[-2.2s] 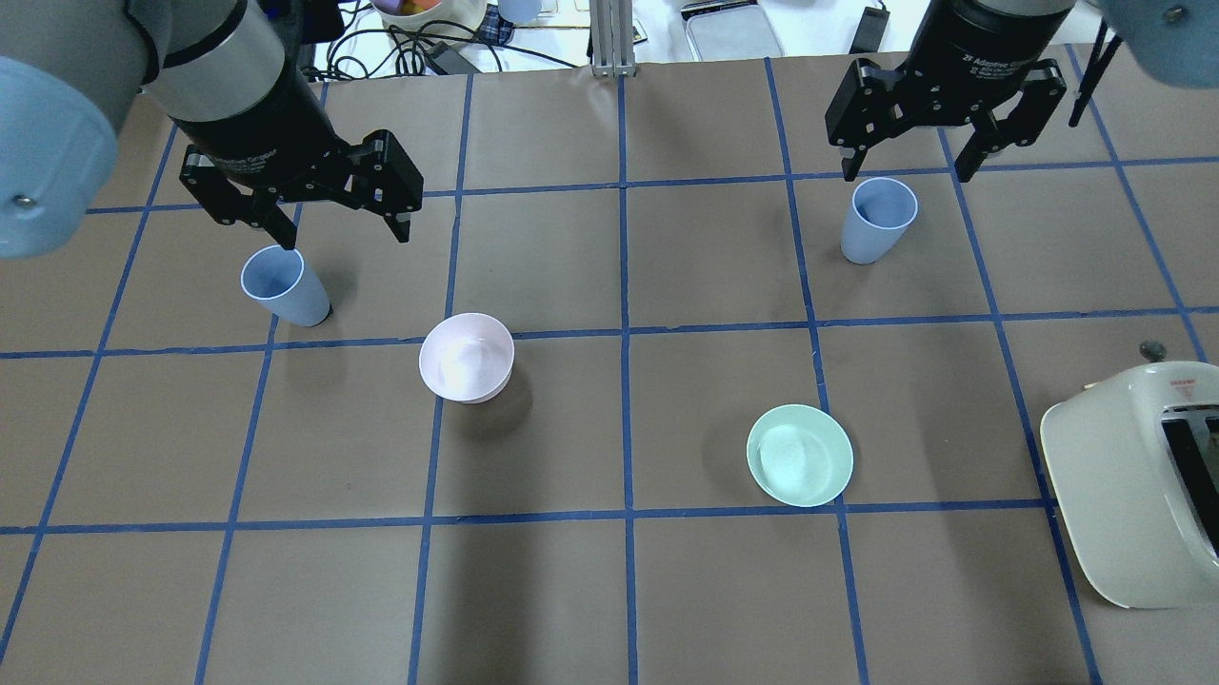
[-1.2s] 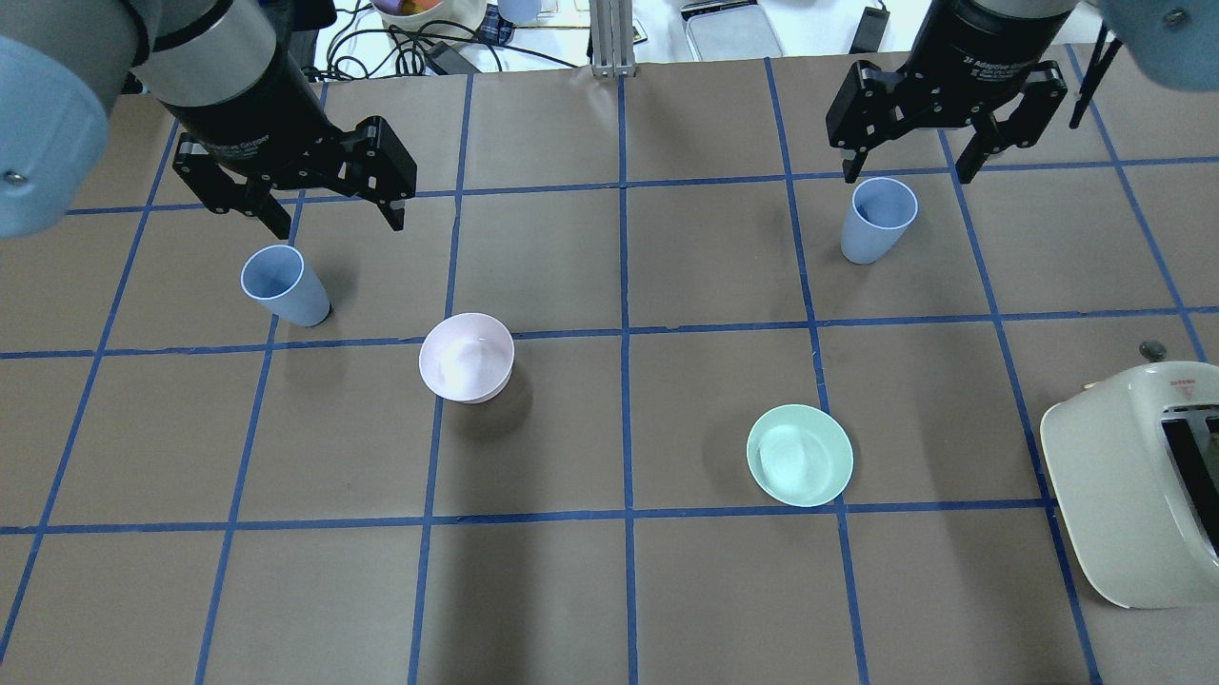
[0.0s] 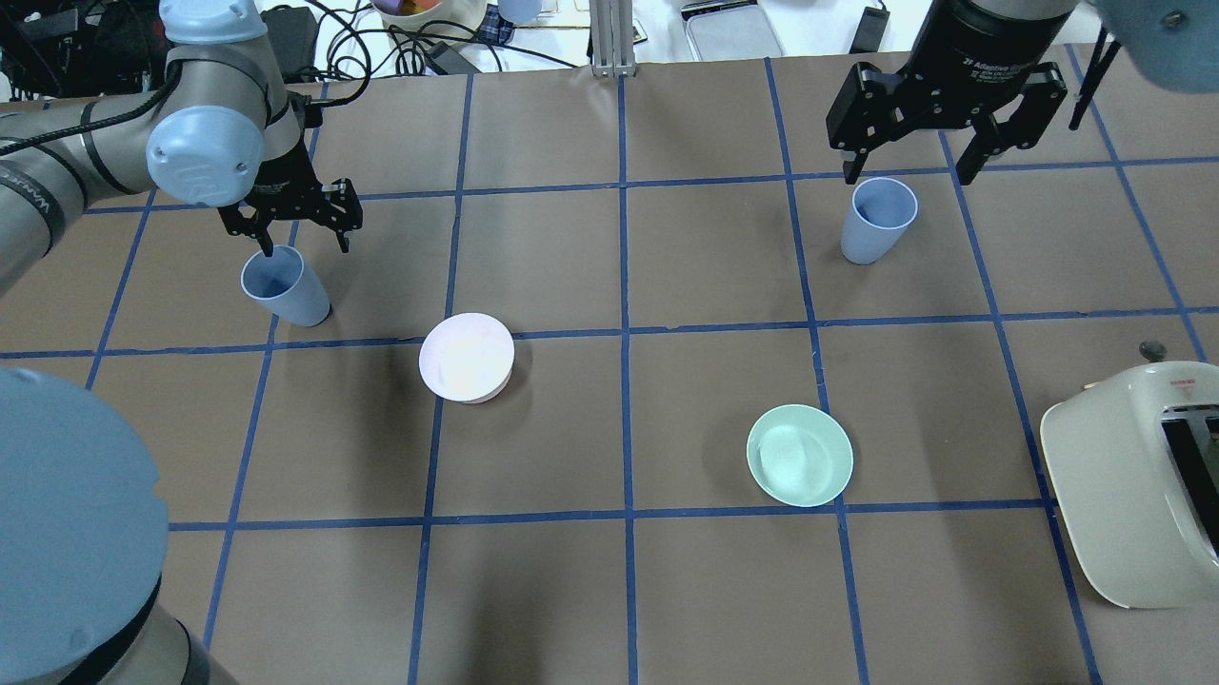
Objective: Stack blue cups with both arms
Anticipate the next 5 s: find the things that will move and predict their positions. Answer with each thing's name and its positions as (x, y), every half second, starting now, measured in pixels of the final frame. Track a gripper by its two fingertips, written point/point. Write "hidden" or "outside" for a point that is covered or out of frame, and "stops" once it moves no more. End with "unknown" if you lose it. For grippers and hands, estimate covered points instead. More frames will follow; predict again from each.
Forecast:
blue cup: (286, 285) (286, 285) (288, 282) (407, 216) (552, 259) (622, 306) (632, 312) stops
robot's left gripper: (272, 250)/(342, 246) (272, 289)/(324, 284) (314, 275)/(318, 274) (438, 205)/(443, 204) (604, 251)/(608, 250) (635, 308)/(650, 307) (600, 289)/(665, 284) (466, 204)/(555, 196) (356, 211)/(451, 200) (321, 205)/(419, 198) (318, 205)/(417, 198)
robot's right gripper: (851, 175)/(956, 177) (851, 175)/(956, 177) (850, 175)/(953, 176) (852, 176)/(956, 177) (851, 177)/(955, 179) (852, 178)/(956, 179) (855, 177)/(959, 178) (883, 136)/(974, 140) (914, 143)/(991, 144) (905, 173)/(977, 175) (894, 197)/(956, 199)

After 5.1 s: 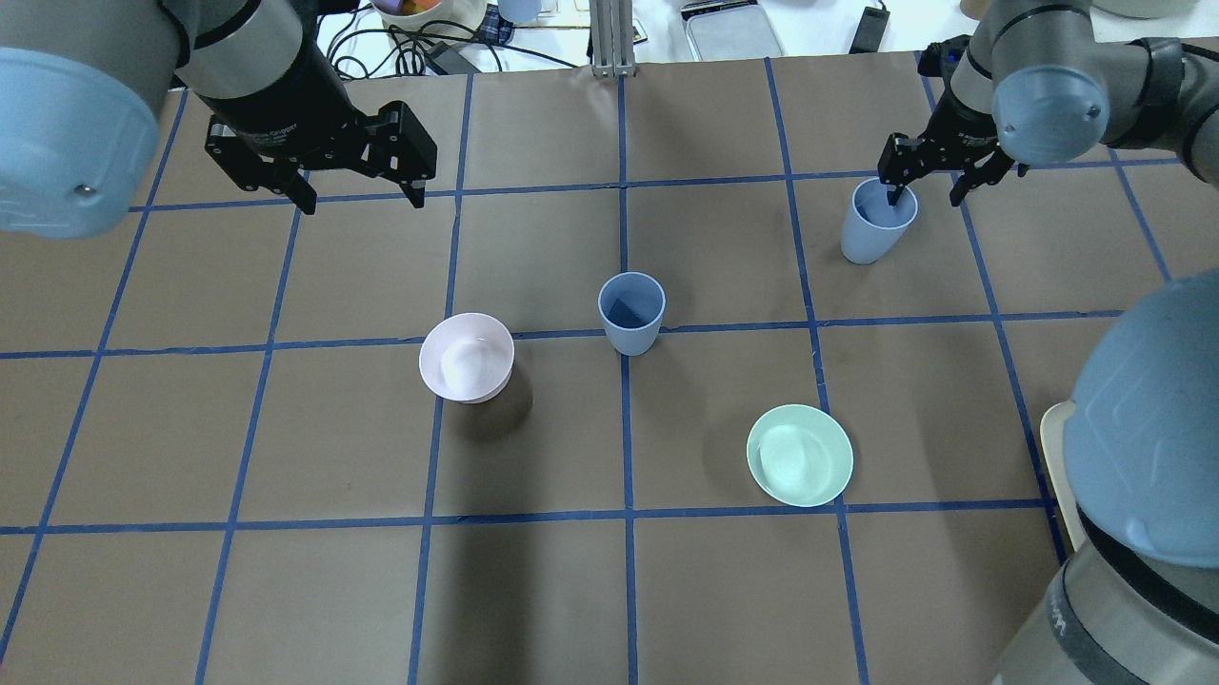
blue cup: (878, 219) (878, 216) (874, 191) (741, 185) (655, 222) (623, 252) (622, 267) (626, 278) (631, 289) stops
robot's right gripper: (894, 200)/(954, 201) (908, 208)/(921, 209) (902, 179)/(905, 179) (772, 175)/(775, 175) (668, 222)/(672, 222) (654, 250)/(657, 250) (656, 258)/(660, 258) (660, 272)/(664, 272) (652, 270)/(675, 271) (682, 198)/(762, 205) (844, 133)/(942, 129)

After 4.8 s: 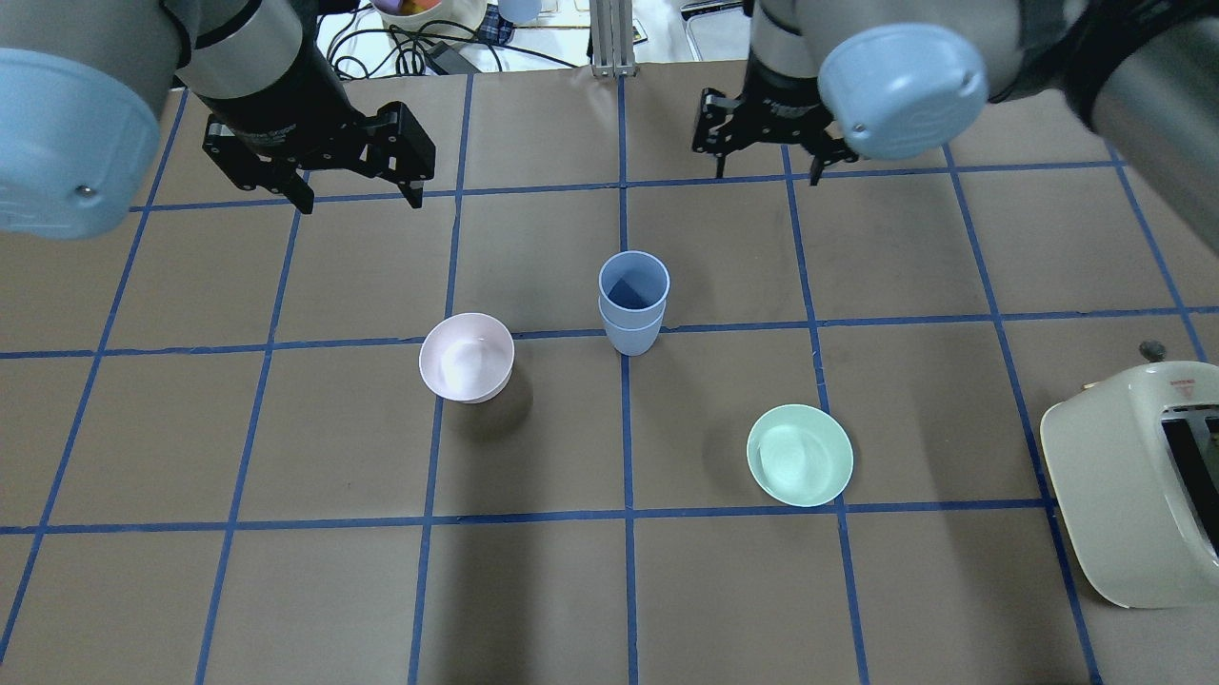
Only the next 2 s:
robot's right gripper: (762, 157)/(851, 162) (871, 137)/(975, 132) (859, 141)/(964, 139) stops

